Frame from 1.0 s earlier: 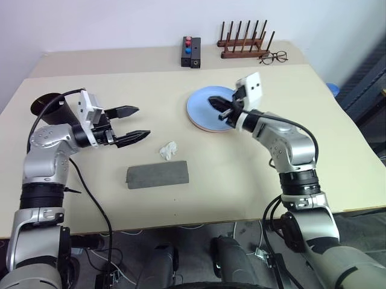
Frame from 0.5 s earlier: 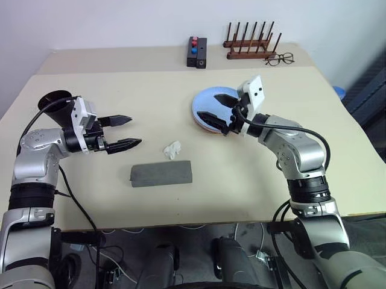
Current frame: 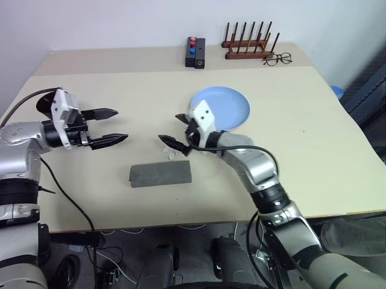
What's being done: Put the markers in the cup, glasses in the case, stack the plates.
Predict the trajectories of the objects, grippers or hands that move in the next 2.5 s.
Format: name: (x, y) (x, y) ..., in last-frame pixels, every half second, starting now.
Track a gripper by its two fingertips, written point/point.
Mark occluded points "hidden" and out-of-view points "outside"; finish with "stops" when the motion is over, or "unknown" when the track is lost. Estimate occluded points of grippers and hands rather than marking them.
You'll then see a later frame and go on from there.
crumpled white tissue: (170, 150) (170, 150) (175, 137) (189, 105) (217, 81) (234, 116)
left gripper: (118, 113)/(128, 135) (118, 121)/(127, 145) (119, 121)/(128, 145) (119, 116)/(129, 140) (122, 112)/(133, 137) (129, 117)/(141, 141)
right gripper: (158, 135)/(175, 116) (161, 149)/(175, 129) (169, 142)/(178, 130) (184, 108)/(189, 102) (212, 79)/(218, 75) (226, 97)/(247, 84)

